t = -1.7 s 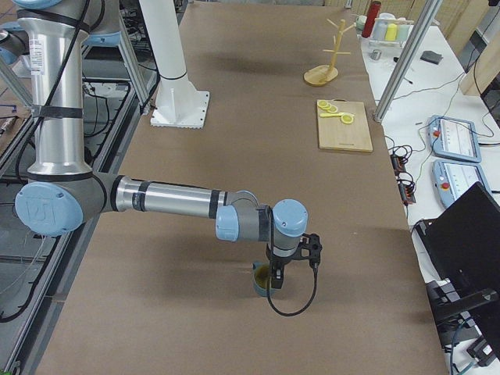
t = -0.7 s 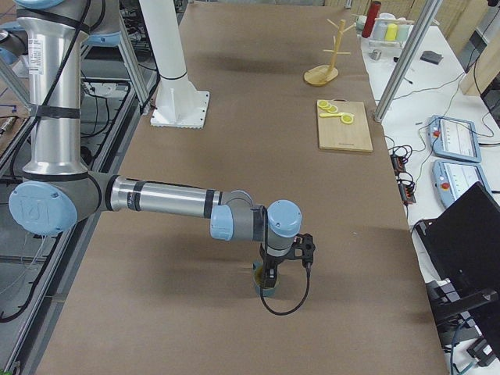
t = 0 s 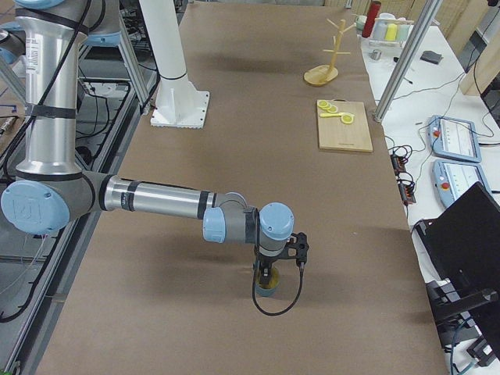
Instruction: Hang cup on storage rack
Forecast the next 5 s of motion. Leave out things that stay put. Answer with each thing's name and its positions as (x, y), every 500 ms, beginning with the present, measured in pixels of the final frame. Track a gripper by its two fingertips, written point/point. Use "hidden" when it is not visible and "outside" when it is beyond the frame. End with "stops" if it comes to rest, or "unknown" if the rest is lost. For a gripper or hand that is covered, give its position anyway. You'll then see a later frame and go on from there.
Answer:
dark teal cup with yellow interior: (266, 280) (266, 280) (266, 281) (266, 281) (266, 282) (267, 282) (268, 283) (282, 255) (289, 209) (289, 163) (285, 129)
robot's right gripper: (265, 250)/(263, 277) (261, 246)/(260, 274) (258, 248)/(258, 276) (259, 261)/(257, 289) (266, 273)/(264, 301) (267, 280)/(265, 301) (268, 287)/(267, 294) (284, 262)/(284, 263) (295, 207)/(295, 208) (298, 159)/(299, 160) (289, 129)/(289, 130)

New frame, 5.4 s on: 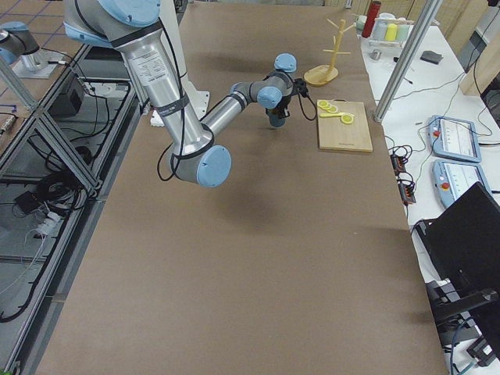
dark teal cup with yellow interior: (277, 116) (272, 109) (269, 105) (269, 105) hidden hidden (269, 105) stops
robot's left gripper: outside outside outside outside outside outside (282, 14)/(276, 14) (285, 37)/(275, 38) (277, 58)/(265, 59) (268, 81)/(256, 84) (264, 91)/(251, 95)
robot's right gripper: (280, 118)/(280, 118) (274, 110)/(274, 111) (271, 107)/(271, 108) (269, 106)/(269, 107) (269, 99)/(270, 109) (279, 104)/(280, 120) (287, 141)/(290, 159) (287, 158)/(291, 177) (293, 183)/(299, 202) (295, 194)/(301, 214) (295, 195)/(301, 215)

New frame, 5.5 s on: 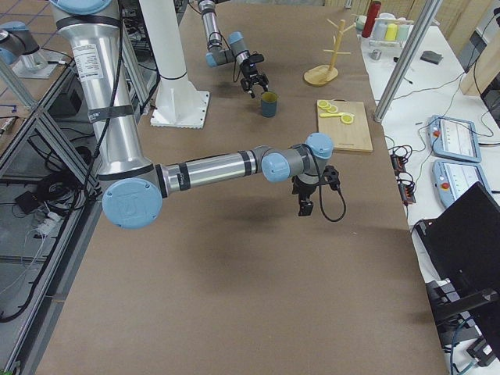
dark teal cup with yellow interior: (269, 105) (269, 105) (269, 102) (277, 91) (288, 77) (301, 64) (317, 51) (327, 44) (335, 39) (340, 36) (341, 35)
robot's left gripper: (265, 95)/(253, 99) (263, 98)/(258, 100) (263, 97)/(260, 98) (263, 90)/(261, 91) (274, 77)/(272, 76) (292, 60)/(291, 59) (305, 49)/(306, 46) (313, 41)/(315, 37) (323, 35)/(325, 31) (328, 34)/(330, 30) (328, 33)/(331, 29)

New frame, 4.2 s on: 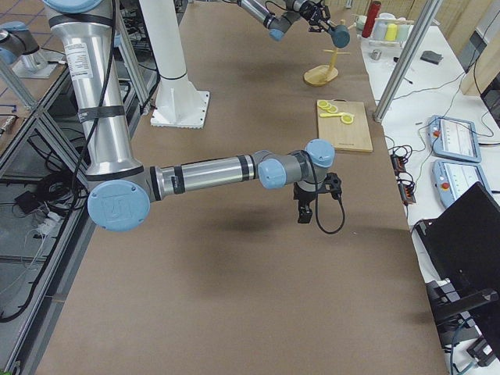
robot's left gripper: (326, 34)/(328, 30) (328, 33)/(331, 29) (329, 32)/(332, 29) (329, 33)/(332, 29) (327, 34)/(330, 30) (326, 34)/(329, 30) (325, 35)/(328, 31) (323, 37)/(329, 29) (315, 36)/(325, 19) (308, 31)/(315, 14) (304, 28)/(304, 16)

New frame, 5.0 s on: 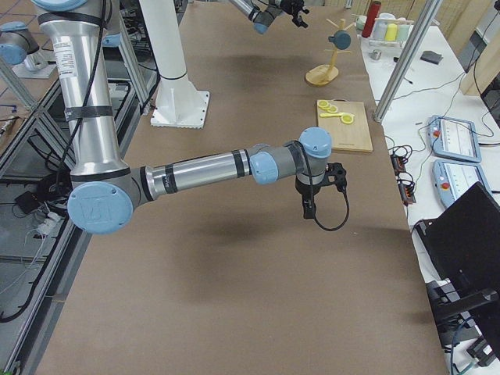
robot's left gripper: (304, 29)/(305, 16) (311, 13)/(308, 7) outside/(318, 3) outside/(320, 2) (307, 3)/(306, 8) (292, 5)/(291, 8) (284, 6)/(283, 10) (279, 7)/(278, 11) (275, 5)/(273, 11) stops
robot's right gripper: (302, 193)/(307, 216) (305, 199)/(310, 223) (305, 206)/(310, 230) (303, 209)/(307, 233) (302, 210)/(306, 234) (300, 213)/(303, 237) (296, 218)/(299, 242) (288, 225)/(289, 250) (282, 232)/(283, 257) (275, 241)/(278, 266) (273, 239)/(277, 264)

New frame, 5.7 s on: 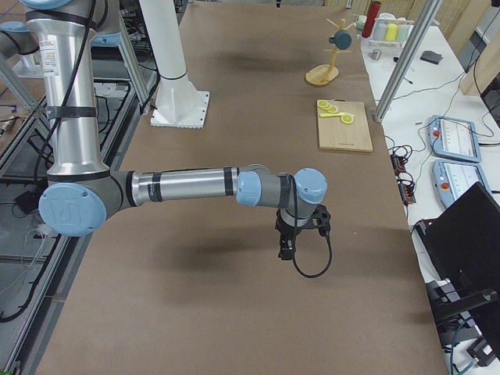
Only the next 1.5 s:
robot's right gripper: (278, 230)/(281, 256) (280, 221)/(283, 247) (284, 218)/(286, 244) (286, 217)/(288, 243)

